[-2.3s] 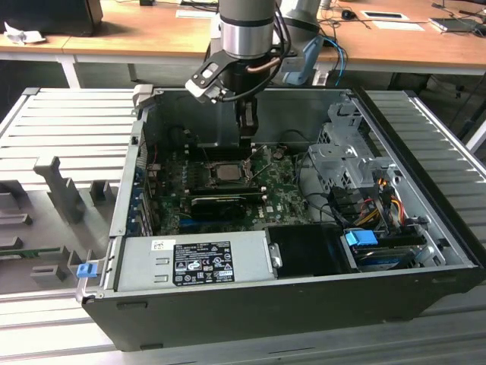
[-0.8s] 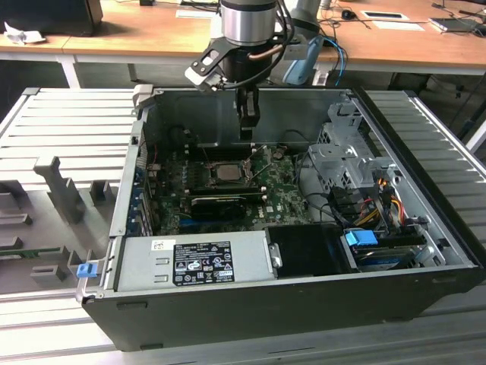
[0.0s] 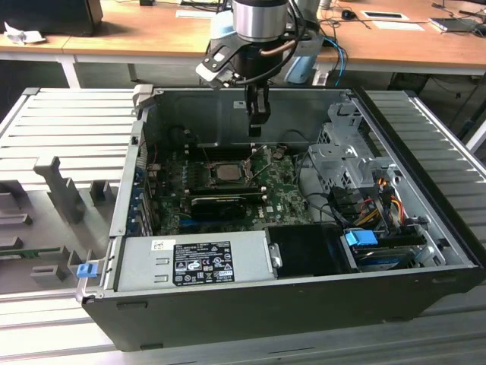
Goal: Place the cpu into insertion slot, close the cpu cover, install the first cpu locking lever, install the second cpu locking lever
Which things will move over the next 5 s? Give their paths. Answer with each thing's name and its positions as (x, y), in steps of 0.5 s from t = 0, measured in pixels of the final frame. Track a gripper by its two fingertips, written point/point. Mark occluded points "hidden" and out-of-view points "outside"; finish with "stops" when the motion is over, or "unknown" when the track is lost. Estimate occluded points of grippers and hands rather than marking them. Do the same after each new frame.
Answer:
gripper: (255, 137)/(255, 137) (264, 137)/(264, 136) (269, 137)/(269, 136) (273, 136)/(273, 136) (278, 136)/(278, 136) (283, 136)/(283, 136) (289, 136)/(289, 136) (292, 136)/(292, 136) (297, 136)/(297, 136) (294, 140)/(294, 140) (291, 147)/(291, 147)

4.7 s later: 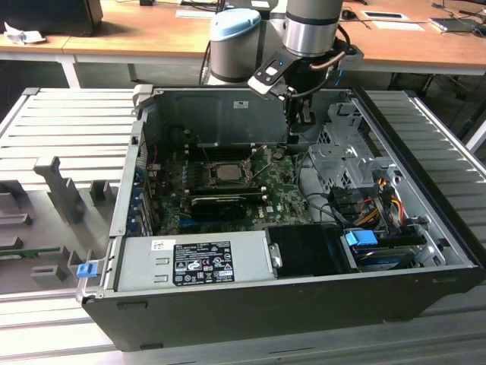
metal CPU socket cover: (257, 162) (257, 162) (257, 162) (257, 162) (255, 162) (253, 161) (251, 161) (249, 161) (248, 160) (242, 161) (236, 165)
gripper: (292, 144)/(292, 144) (290, 148)/(290, 148) (287, 155)/(287, 154) (283, 157)/(283, 157) (273, 158)/(273, 157) (267, 158)/(267, 158) (264, 158)/(264, 158) (262, 158)/(262, 158) (259, 158)/(259, 158) (257, 158)/(257, 158) (255, 158)/(255, 158)

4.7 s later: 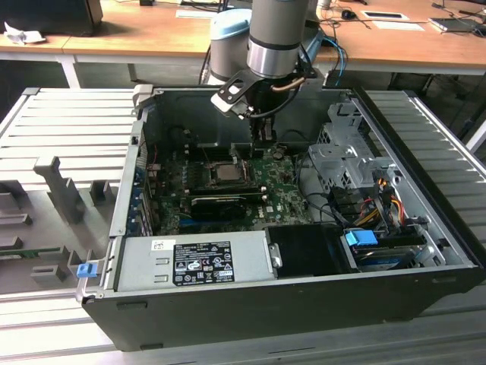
metal CPU socket cover: (239, 161) (233, 168) (229, 172) stops
gripper: (256, 158)/(256, 158) (253, 158)/(253, 158) (244, 162)/(244, 162) (229, 163)/(229, 163) (225, 163)/(225, 163) (225, 160)/(225, 160) (225, 156)/(225, 156) (226, 148)/(226, 148) stops

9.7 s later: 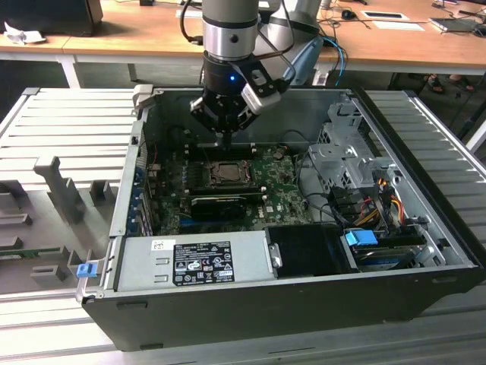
gripper: (227, 148)/(226, 148) (227, 148)/(226, 148) (222, 148)/(222, 148) (221, 148)/(221, 148) (220, 148)/(220, 148) (214, 149)/(213, 149) (197, 151)/(196, 151) (192, 152)/(191, 152) (191, 150)/(191, 150) (194, 144)/(194, 144) (207, 144)/(207, 144)

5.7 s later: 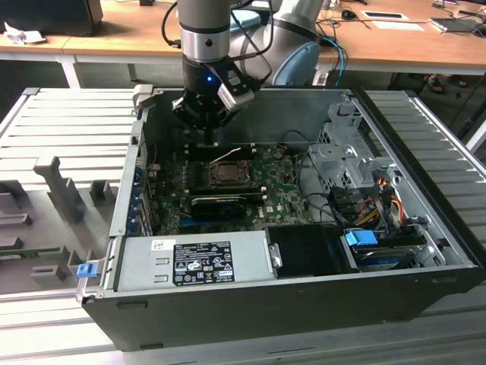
gripper: (209, 144)/(209, 144) (210, 144)/(209, 144) (211, 144)/(211, 144) (215, 145)/(214, 145) (218, 144)/(218, 144) (222, 148)/(221, 148) (223, 149)/(223, 150) (227, 151)/(226, 151) (229, 152)/(228, 152) (230, 153)/(230, 153) (234, 154)/(234, 154)

